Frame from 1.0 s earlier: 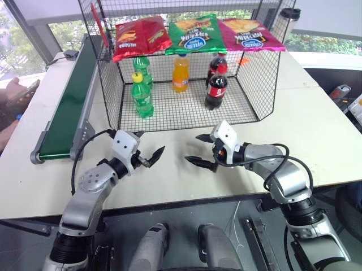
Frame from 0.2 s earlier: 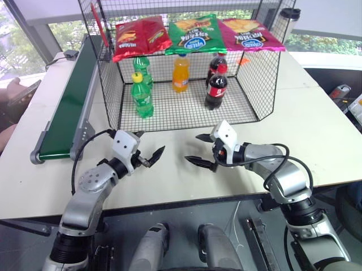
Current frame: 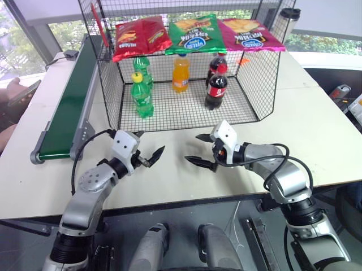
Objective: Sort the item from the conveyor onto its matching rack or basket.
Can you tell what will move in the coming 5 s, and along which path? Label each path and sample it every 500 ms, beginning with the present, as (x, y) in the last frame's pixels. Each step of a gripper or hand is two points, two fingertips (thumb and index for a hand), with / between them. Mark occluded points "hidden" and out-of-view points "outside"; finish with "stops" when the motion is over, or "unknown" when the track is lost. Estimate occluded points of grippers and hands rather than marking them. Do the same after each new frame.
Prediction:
orange soda bottle with blue cap: hidden (12, 90) (78, 41) (73, 52) (67, 66) (58, 84) (53, 104) (75, 109) (97, 114) (134, 124) (153, 133)
left gripper: (145, 131)/(165, 146) (144, 130)/(165, 145) (117, 121)/(142, 133) (67, 128)/(96, 132) (33, 133)/(64, 131) (34, 133)/(65, 131) (43, 131)/(72, 131) (71, 128)/(97, 130) (100, 124)/(122, 129) (139, 132)/(154, 141) (157, 141)/(169, 151)
right gripper: (195, 137)/(184, 157) (195, 137)/(184, 157) (191, 133)/(180, 154) (183, 129)/(174, 153) (178, 129)/(170, 155) (177, 135)/(172, 163) (178, 135)/(173, 163) (178, 135)/(173, 163) (179, 135)/(173, 162) (178, 132)/(171, 158) (176, 129)/(169, 152)
hand on the left: (19, 79)/(25, 95) (20, 78)/(25, 95) outside outside (19, 79)/(24, 97) (18, 79)/(24, 97) (16, 79)/(23, 97) (16, 79)/(23, 98) (16, 80)/(24, 99) (12, 80)/(22, 99) (13, 80)/(22, 100)
hand on the right: (15, 125)/(19, 129) (10, 90)/(18, 85) (75, 41)/(81, 26) outside outside outside outside outside outside outside outside

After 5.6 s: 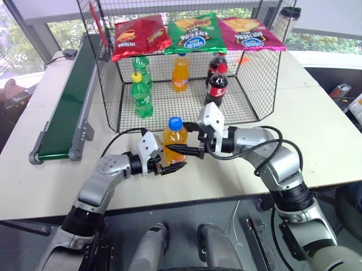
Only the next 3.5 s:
orange soda bottle with blue cap: (175, 143) (178, 132) (181, 118) (187, 99) (183, 97) stops
left gripper: (179, 150)/(187, 162) (162, 137)/(174, 152) (140, 121)/(158, 139) (133, 116)/(154, 129) (135, 112)/(157, 124) (135, 112)/(157, 124) (137, 113)/(160, 125) (136, 131)/(157, 142)
right gripper: (174, 125)/(165, 146) (180, 115)/(168, 133) (187, 102)/(171, 116) (193, 88)/(177, 95) (189, 85)/(174, 93) (195, 78)/(173, 87) (204, 83)/(183, 96) (199, 132)/(187, 151)

